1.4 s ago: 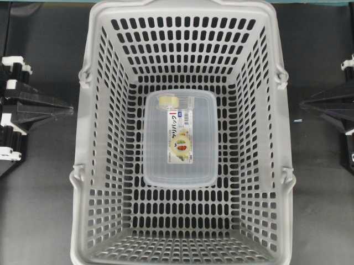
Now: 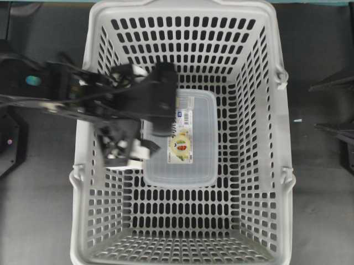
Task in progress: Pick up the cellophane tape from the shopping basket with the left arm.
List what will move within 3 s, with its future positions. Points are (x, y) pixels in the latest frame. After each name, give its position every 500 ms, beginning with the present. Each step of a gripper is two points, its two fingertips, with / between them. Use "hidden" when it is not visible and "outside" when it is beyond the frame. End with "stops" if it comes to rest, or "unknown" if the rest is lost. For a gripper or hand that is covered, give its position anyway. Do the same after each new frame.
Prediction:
yellowish cellophane tape roll: (180, 145) (180, 145) (180, 145) (181, 141) (181, 130) stops
robot's left gripper: (160, 111)/(157, 150) (181, 122)/(178, 162) (184, 125)/(181, 163) (180, 132)/(179, 155) (183, 117)/(181, 146) stops
robot's right gripper: (328, 136)/(322, 87) (331, 137)/(325, 88) (334, 138)/(327, 89) (338, 138)/(331, 89) stops

